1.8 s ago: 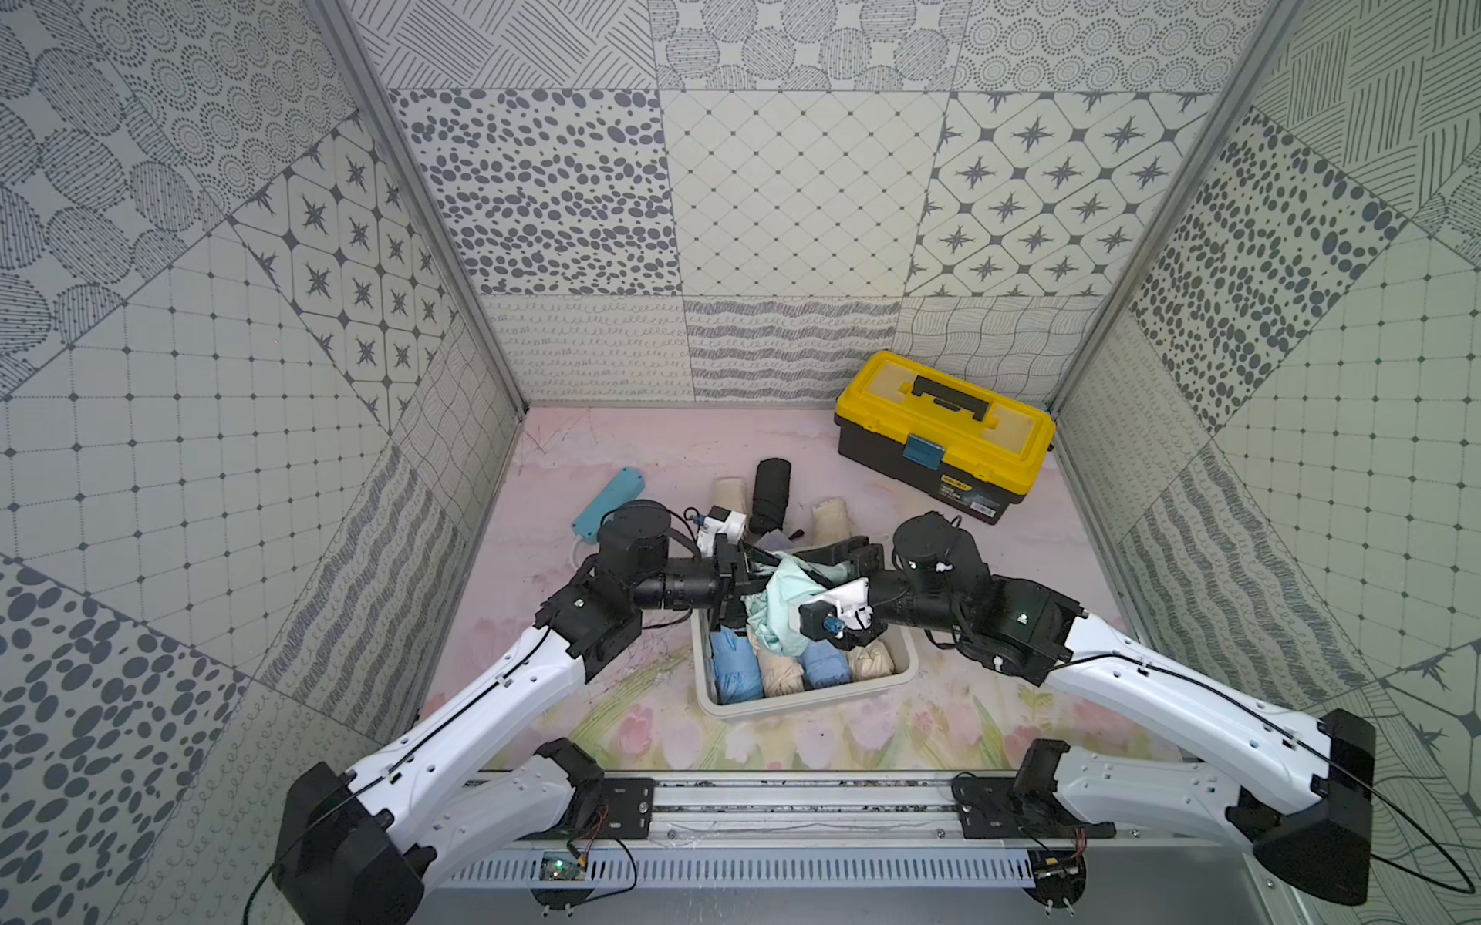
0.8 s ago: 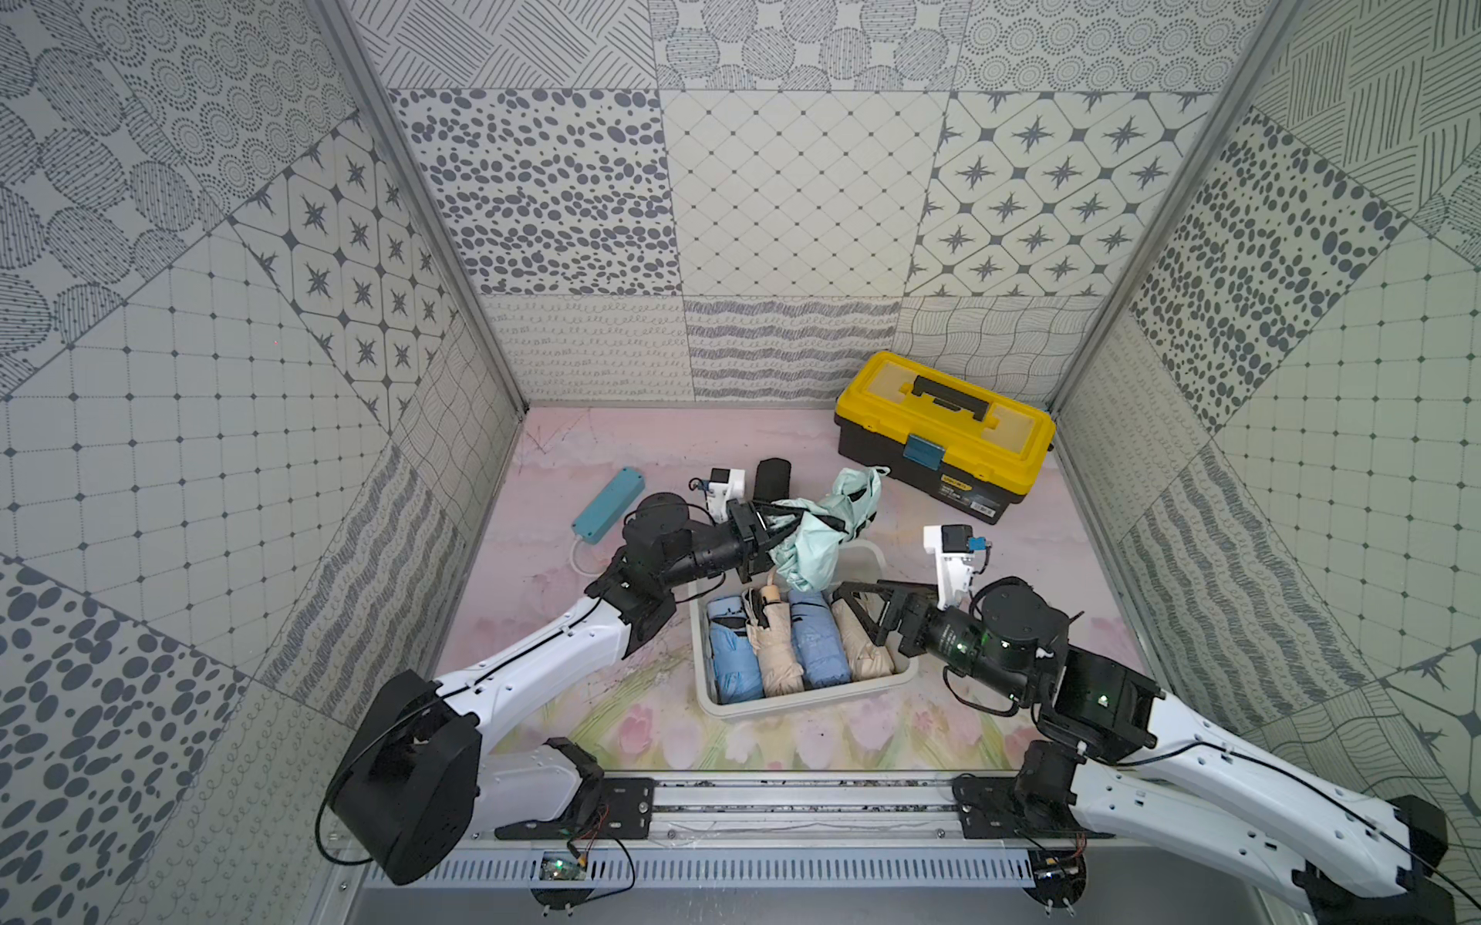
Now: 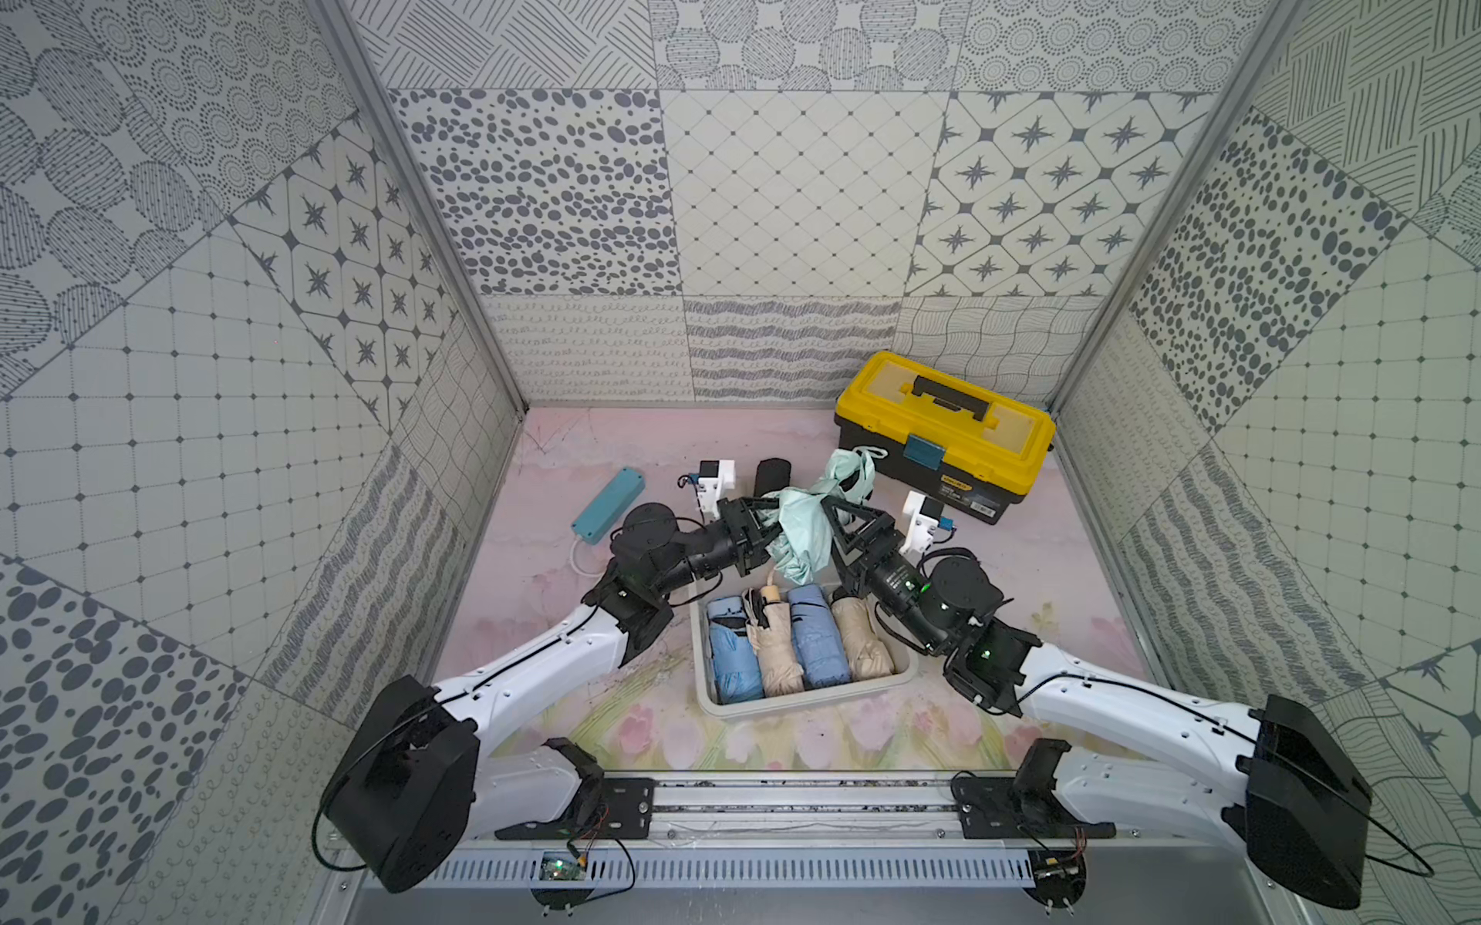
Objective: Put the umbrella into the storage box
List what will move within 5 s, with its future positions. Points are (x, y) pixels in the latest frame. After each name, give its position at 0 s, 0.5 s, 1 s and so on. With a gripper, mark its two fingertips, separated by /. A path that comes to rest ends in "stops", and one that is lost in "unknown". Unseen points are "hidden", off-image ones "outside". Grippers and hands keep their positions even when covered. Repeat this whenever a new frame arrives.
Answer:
mint green umbrella: (815, 518) (810, 511) (820, 536) (783, 609) (746, 641) stops
robot's left gripper: (798, 516)/(798, 509) (792, 512)/(792, 504) (770, 550)/(770, 534) (700, 588)/(721, 565) (683, 662)/(711, 638) (695, 672)/(713, 657) (705, 667)/(719, 656) (711, 666)/(723, 657) (716, 666)/(727, 661) (714, 669)/(730, 664) (680, 615)/(729, 599)
robot's right gripper: (827, 498)/(826, 527) (814, 487)/(812, 506) (827, 509)/(830, 523) (779, 592)/(797, 595) (743, 625)/(763, 626) (722, 635)/(753, 635) (751, 612)/(783, 609) (740, 658)/(767, 650) (831, 543)/(864, 547) (817, 510)/(853, 520) (811, 476)/(847, 480)

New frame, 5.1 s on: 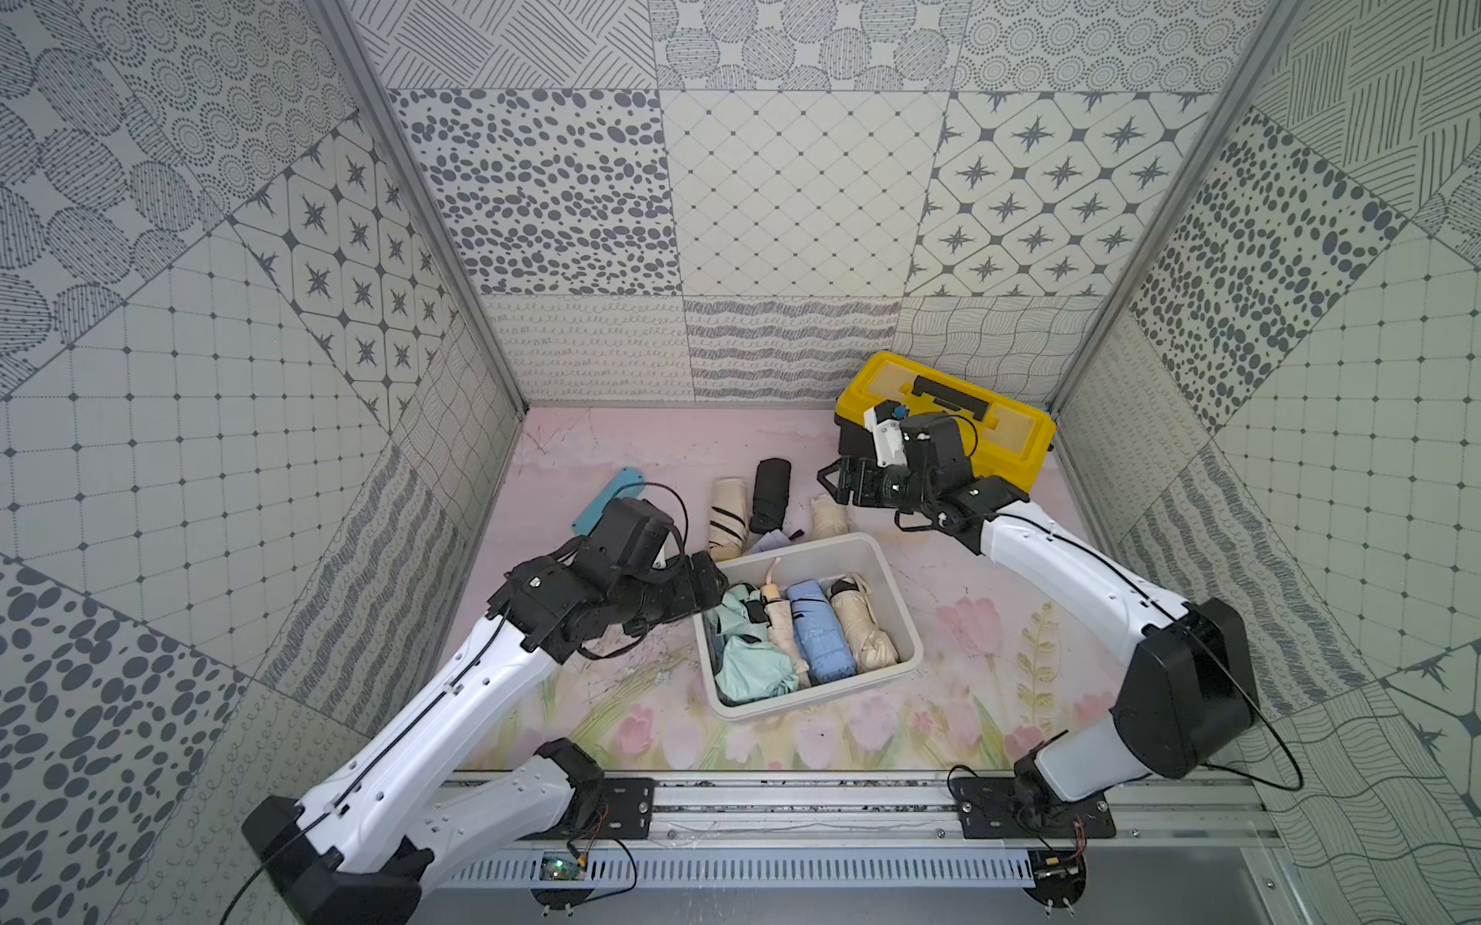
beige umbrella with black stripes: (727, 520) (727, 520) (727, 520) (727, 520) (726, 513) (724, 500) (728, 489) (758, 497) (769, 502) stops
robot's left gripper: (678, 599)/(726, 581) (703, 505)/(750, 485) (712, 486)/(758, 476) (712, 495)/(753, 489) (719, 496)/(745, 492) (709, 459)/(735, 454) (696, 457)/(716, 439) (719, 480)/(725, 454) (738, 502)/(738, 474) (735, 511)/(730, 484) (733, 514)/(728, 486)
robot's right gripper: (817, 477)/(853, 479) (843, 500)/(882, 496) (849, 499)/(890, 496) (851, 498)/(892, 496) (853, 501)/(893, 499) (854, 500)/(893, 496) (840, 502)/(874, 497) (779, 543)/(811, 533) (773, 528)/(802, 517) (775, 542)/(804, 527) (769, 536)/(798, 516)

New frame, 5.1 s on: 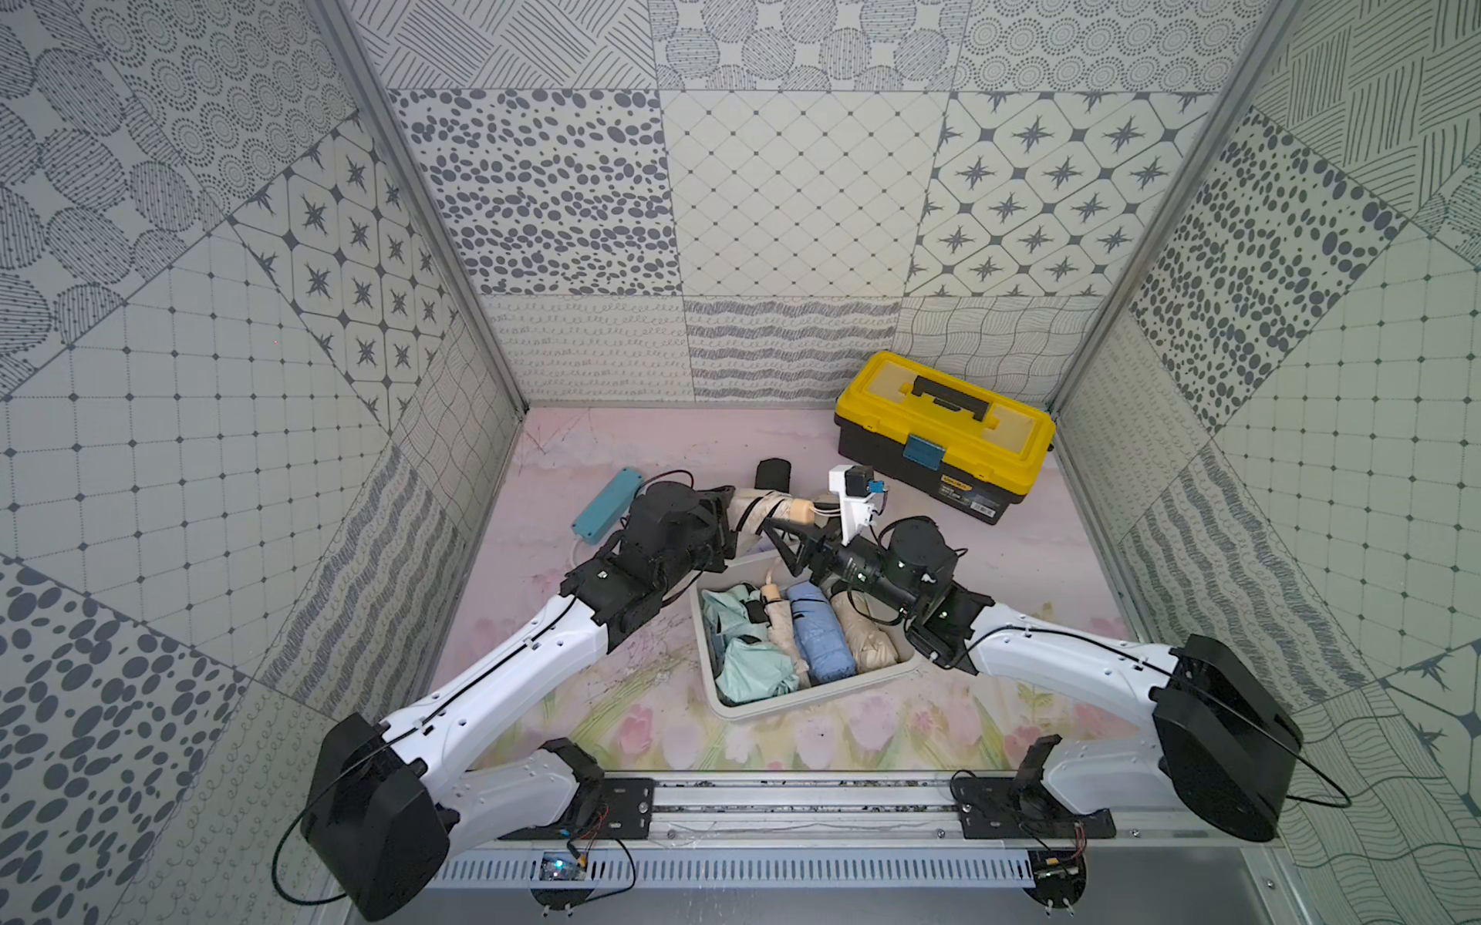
beige umbrella with black stripes: (768, 513) (783, 516) (801, 542) (815, 597) (804, 611) (797, 609) (805, 597) (810, 557) (805, 546) (797, 542) (830, 591)
robot's left gripper: (733, 514)/(728, 487) (733, 526)/(723, 478) (689, 521)/(721, 492) (731, 568)/(768, 612) (771, 619)/(777, 676) (778, 637)/(779, 660) (790, 630)/(793, 648) (805, 600)/(810, 611) (808, 584)/(812, 594) (801, 578)/(810, 598) (741, 586)/(758, 597)
robot's right gripper: (762, 525)/(787, 507) (769, 514)/(780, 509) (834, 530)/(846, 526) (835, 596)/(840, 583) (810, 601)/(811, 586) (808, 604)/(807, 589) (845, 597)/(858, 556) (810, 586)/(830, 569) (800, 553)/(817, 546) (795, 543)/(803, 540) (830, 594)/(841, 592)

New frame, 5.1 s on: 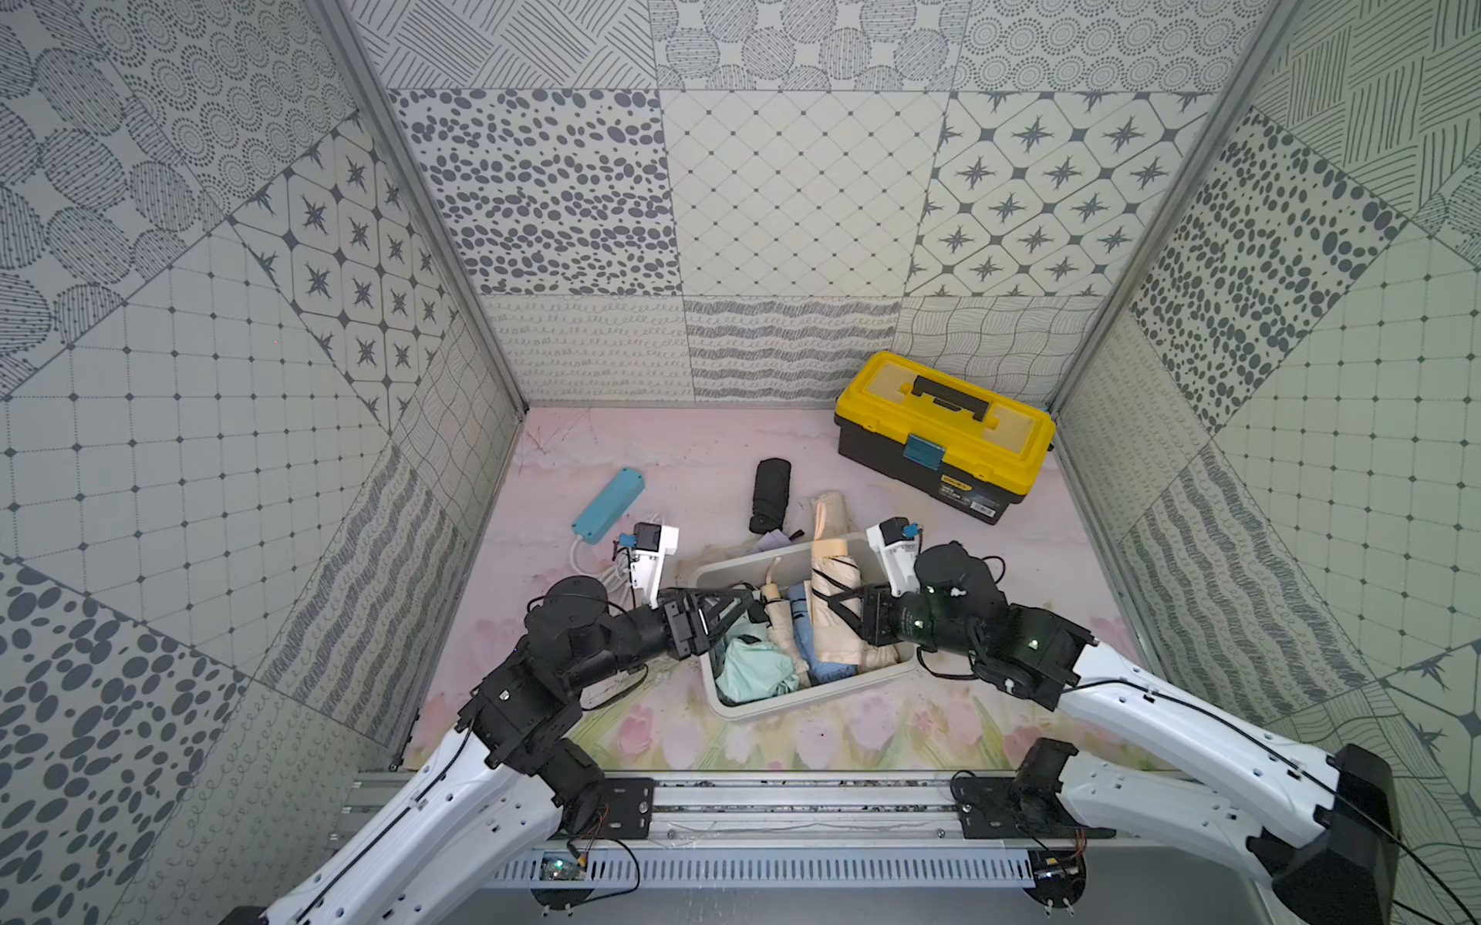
mint green umbrella: (745, 645) (745, 645) (745, 645) (730, 640) (707, 631) (692, 626) (689, 622) (690, 618) (694, 614) (712, 608) (729, 601)
beige umbrella with black stripes: (835, 599) (816, 625) (810, 628) (796, 627) (774, 623) (760, 624) (758, 623) (760, 621) (763, 618) (778, 608) (793, 597)
plain beige umbrella: (828, 523) (828, 523) (828, 523) (828, 523) (828, 523) (828, 526) (843, 531) (864, 535) (883, 538) (893, 535) (903, 532)
white storage box: (803, 624) (803, 624) (803, 624) (788, 622) (764, 618) (751, 616) (748, 614) (749, 612) (752, 609) (769, 600) (787, 591)
robot's left gripper: (729, 591)/(748, 596) (692, 650)/(727, 623) (706, 649)/(726, 635) (703, 633)/(711, 630) (671, 620)/(678, 619) (658, 609)/(665, 609) (659, 603)/(665, 603) (661, 602)/(667, 602) (669, 591)/(675, 591) (691, 577)/(697, 577) (703, 591)/(727, 583)
robot's right gripper: (829, 603)/(841, 601) (804, 635)/(818, 632) (818, 596)/(853, 590) (854, 529)/(891, 533) (788, 478)/(826, 483) (798, 486)/(839, 488) (811, 514)/(854, 514) (818, 523)/(846, 524) (855, 514)/(880, 516) (907, 503)/(934, 507) (916, 499)/(943, 498)

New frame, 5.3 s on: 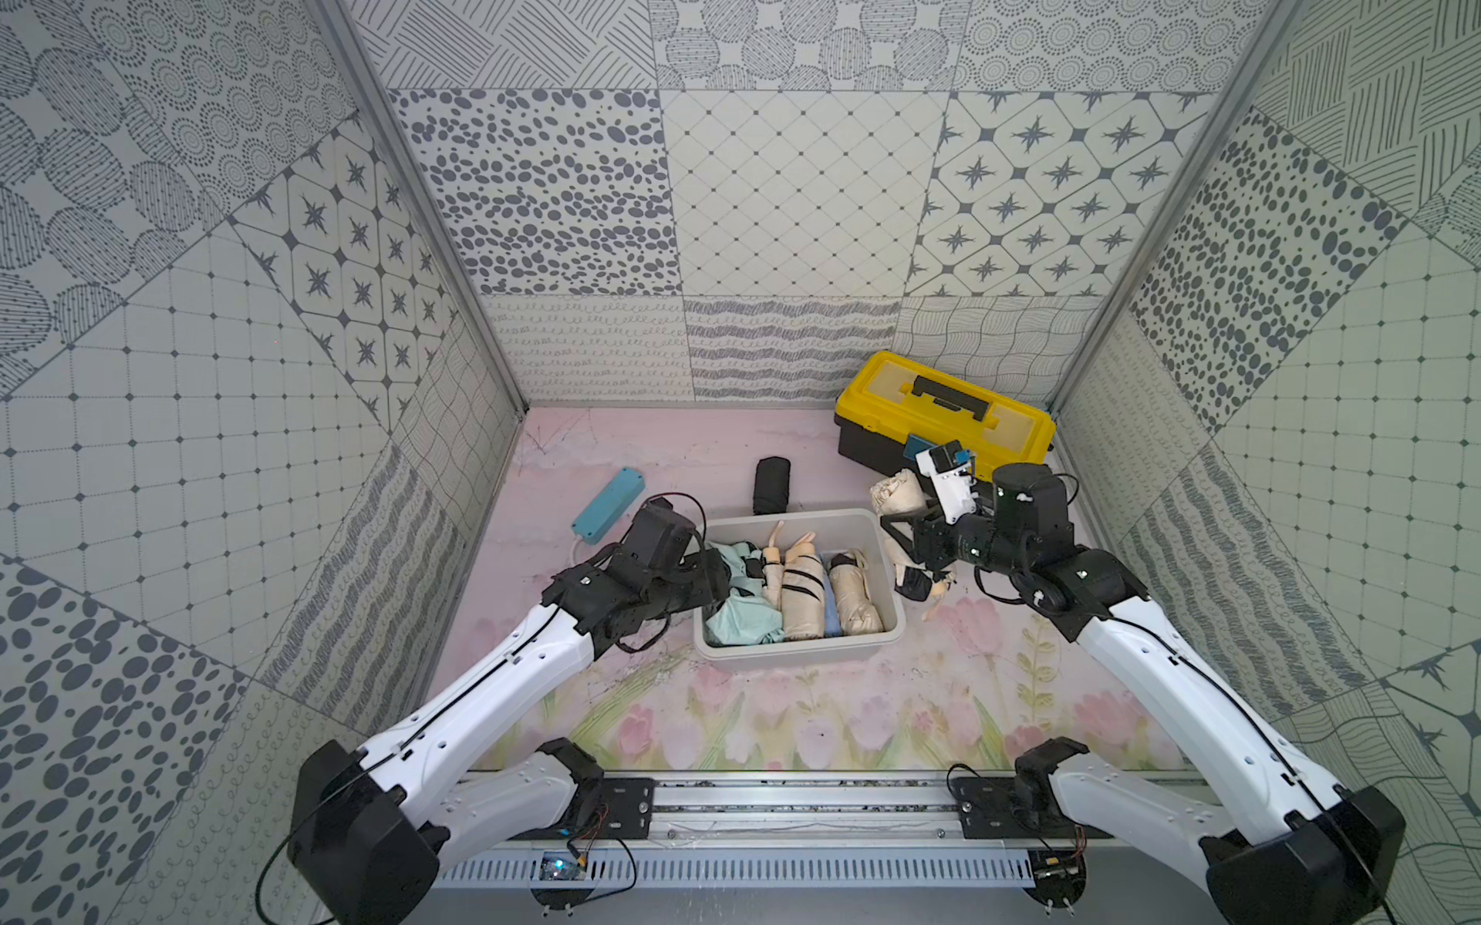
plain beige umbrella: (909, 530) (847, 560) (799, 577) (792, 573) (796, 568) (806, 562) (821, 539) (828, 514) stops
robot's left gripper: (684, 579)/(727, 567) (669, 538)/(716, 526) (733, 582)/(759, 536) (773, 581)/(781, 541) (775, 573)/(780, 545) (785, 567)/(789, 540) (797, 556)/(802, 535) (808, 531)/(813, 518) stops
robot's right gripper: (881, 522)/(901, 511) (827, 574)/(836, 543) (789, 592)/(792, 556) (773, 579)/(775, 545) (772, 571)/(775, 540) (787, 589)/(801, 526) (854, 536)/(893, 528) (856, 522)/(860, 563) (854, 502)/(848, 544) (871, 506)/(864, 546) (843, 491)/(841, 521)

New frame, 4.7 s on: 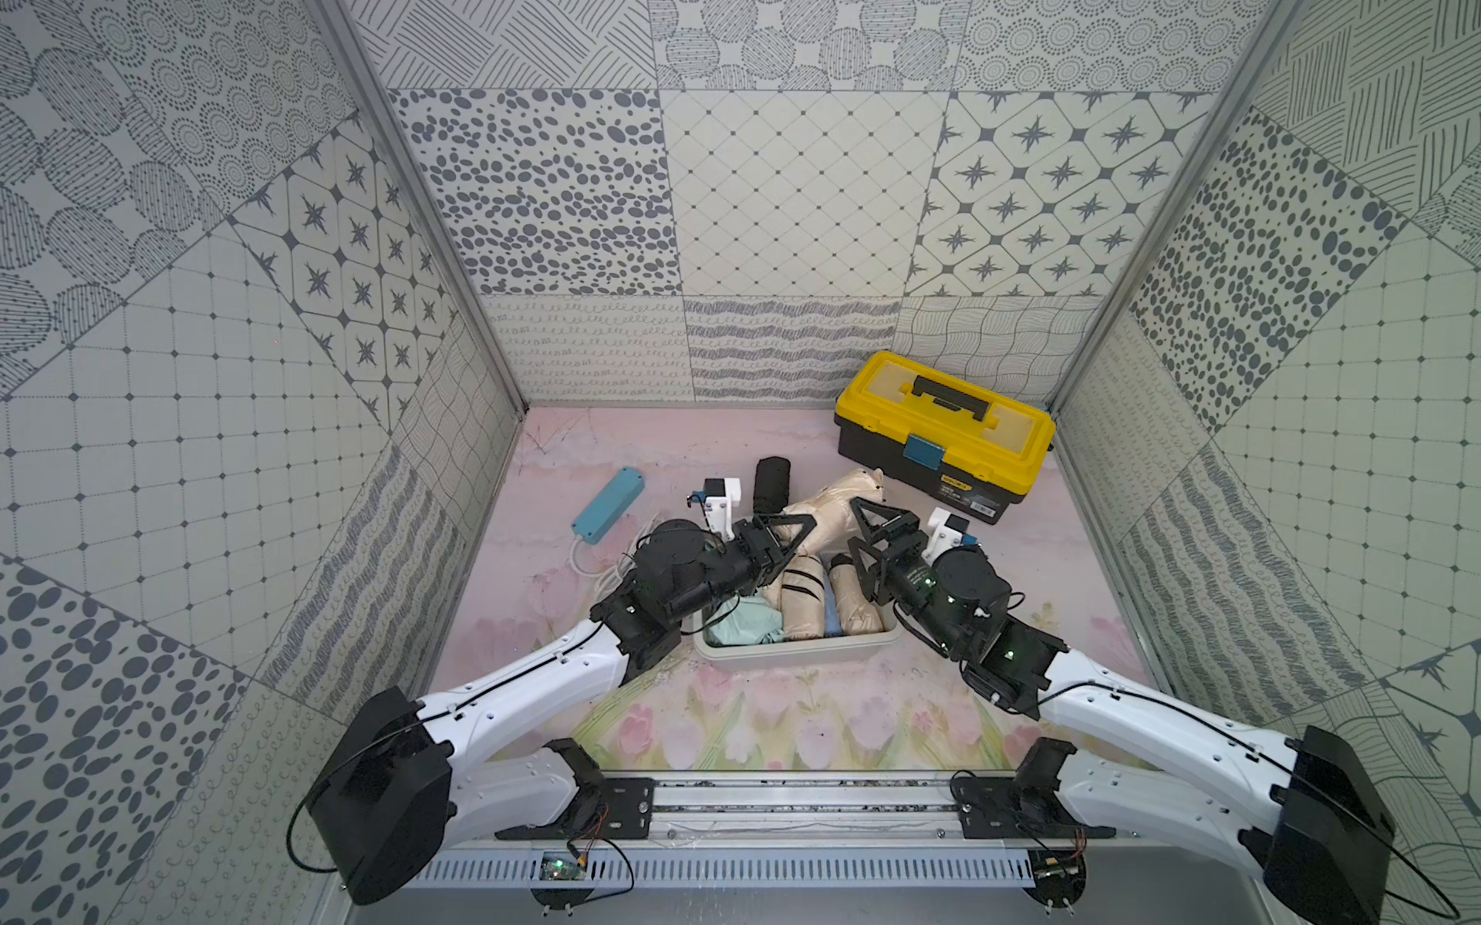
mint green umbrella: (740, 597) (740, 597) (740, 597) (740, 597) (740, 597) (740, 597) (740, 597) (740, 597) (744, 598) (776, 606) (815, 613)
beige umbrella with black stripes: (803, 590) (803, 590) (803, 590) (803, 590) (803, 590) (803, 590) (803, 590) (803, 590) (808, 591) (840, 598) (877, 608)
plain beige umbrella: (826, 513) (818, 512) (813, 516) (842, 535) (866, 564) (859, 581) (851, 585) (847, 585) (851, 586) (882, 594) (921, 604)
white storage box: (798, 585) (798, 585) (798, 585) (798, 585) (798, 585) (798, 585) (798, 585) (798, 585) (802, 587) (834, 594) (875, 601)
robot's left gripper: (802, 532)/(808, 521) (797, 531)/(803, 521) (791, 536)/(797, 527) (772, 554)/(782, 538) (711, 564)/(732, 544) (684, 595)/(711, 570) (685, 600)/(709, 583) (695, 592)/(711, 583) (703, 586)/(711, 584) (741, 598)/(749, 596) (776, 592)/(813, 583)
robot's right gripper: (855, 500)/(851, 540) (839, 488)/(837, 511) (826, 485)/(826, 508) (861, 504)/(869, 520) (854, 534)/(875, 539) (838, 558)/(859, 557) (823, 562)/(863, 558) (852, 538)/(895, 537) (880, 546)/(921, 550) (892, 541)/(933, 547) (913, 547)/(956, 554)

